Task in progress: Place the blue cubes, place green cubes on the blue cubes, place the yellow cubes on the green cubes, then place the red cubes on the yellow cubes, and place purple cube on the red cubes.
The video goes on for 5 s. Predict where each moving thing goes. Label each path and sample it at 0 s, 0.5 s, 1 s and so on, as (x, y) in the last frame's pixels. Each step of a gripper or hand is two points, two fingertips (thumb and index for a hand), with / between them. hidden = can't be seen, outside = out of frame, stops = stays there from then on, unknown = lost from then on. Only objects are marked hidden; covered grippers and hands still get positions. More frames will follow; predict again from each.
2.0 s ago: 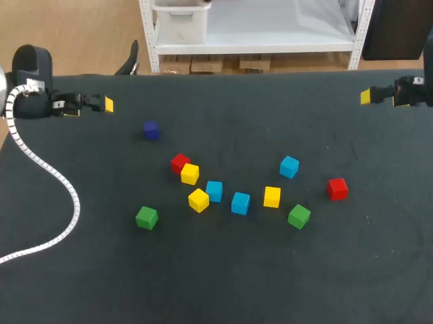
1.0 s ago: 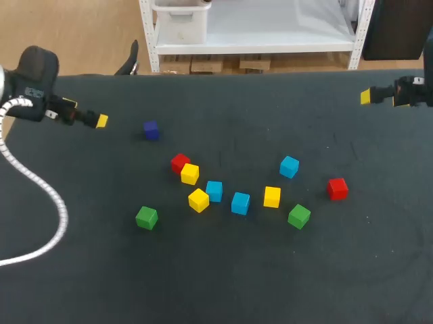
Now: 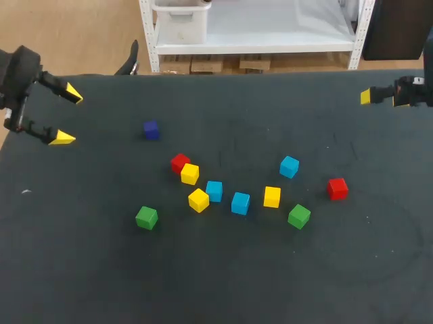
robot's left gripper: (79, 100)/(72, 137) (87, 104)/(74, 137) (91, 106)/(77, 137) stops
robot's right gripper: (364, 101)/(394, 103) (364, 101)/(394, 103) (364, 101)/(394, 103) (364, 100)/(394, 102) (358, 108)/(382, 95) (368, 111)/(377, 88) (344, 132)/(334, 103) (292, 156)/(296, 127) (262, 185)/(273, 150) (248, 212)/(258, 175) (240, 219)/(249, 185)

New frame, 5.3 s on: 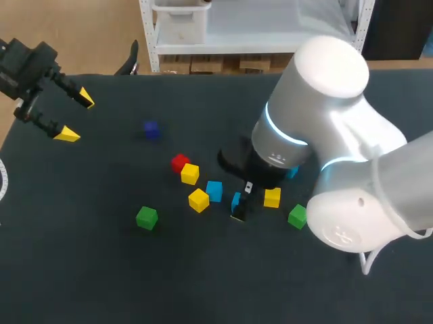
light blue cube: (240, 203) (240, 203) (240, 199) (251, 185) (254, 168) (249, 162) (244, 160) stops
robot's right gripper: (237, 217)/(248, 183) (242, 218)/(252, 191) (244, 208)/(248, 196) (257, 192)/(258, 180) (261, 175)/(261, 163) (254, 167)/(253, 156) (250, 165)/(249, 155) stops

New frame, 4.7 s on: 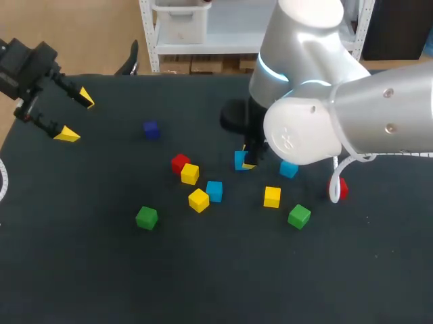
robot's right gripper: (247, 166)/(247, 156) (247, 166)/(247, 156) (247, 166)/(247, 155) (247, 169)/(247, 154) (258, 162)/(265, 133) (283, 157)/(297, 130) (290, 167)/(308, 141) (290, 179)/(308, 153) (287, 181)/(304, 155) (287, 186)/(303, 159) (286, 182)/(299, 159)

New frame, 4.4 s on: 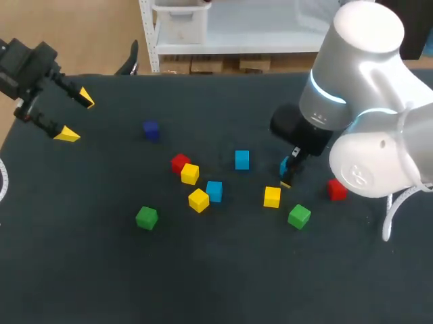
light blue cube: (289, 167) (289, 167) (288, 168) (288, 166) (287, 161) (280, 159) (276, 159) (272, 161) (267, 160) stops
robot's right gripper: (288, 184)/(303, 158) (286, 185)/(300, 158) (289, 177)/(297, 163) (291, 174)/(297, 164) (291, 168)/(295, 158) (283, 165)/(285, 153) (282, 166)/(282, 154) (277, 167)/(275, 156) (272, 167)/(271, 156) (269, 165)/(267, 154) (268, 166)/(267, 155)

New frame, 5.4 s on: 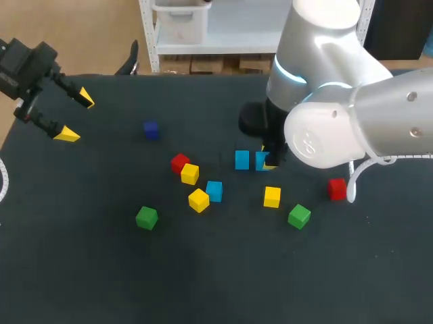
human hand: outside outside (14, 196)/(5, 225) (9, 195)/(1, 217) (9, 186)/(1, 214) outside outside outside outside outside outside
robot's right gripper: (268, 167)/(267, 156) (268, 167)/(267, 156) (268, 167)/(267, 156) (267, 166)/(266, 155) (269, 168)/(267, 152) (282, 162)/(284, 134) (311, 158)/(311, 129) (317, 168)/(315, 138) (321, 160)/(319, 131) (334, 152)/(337, 123) (348, 154)/(353, 126)

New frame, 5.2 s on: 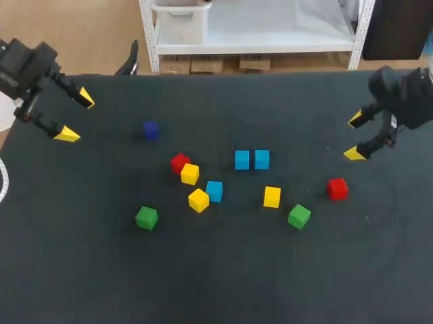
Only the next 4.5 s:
robot's left gripper: (91, 106)/(77, 137) (91, 106)/(77, 137) (97, 109)/(84, 140) (109, 109)/(96, 141) (132, 116)/(117, 149) (141, 118)/(127, 151) (153, 125)/(138, 159) (169, 132)/(153, 167) (164, 140)/(144, 176) (173, 149)/(159, 187)

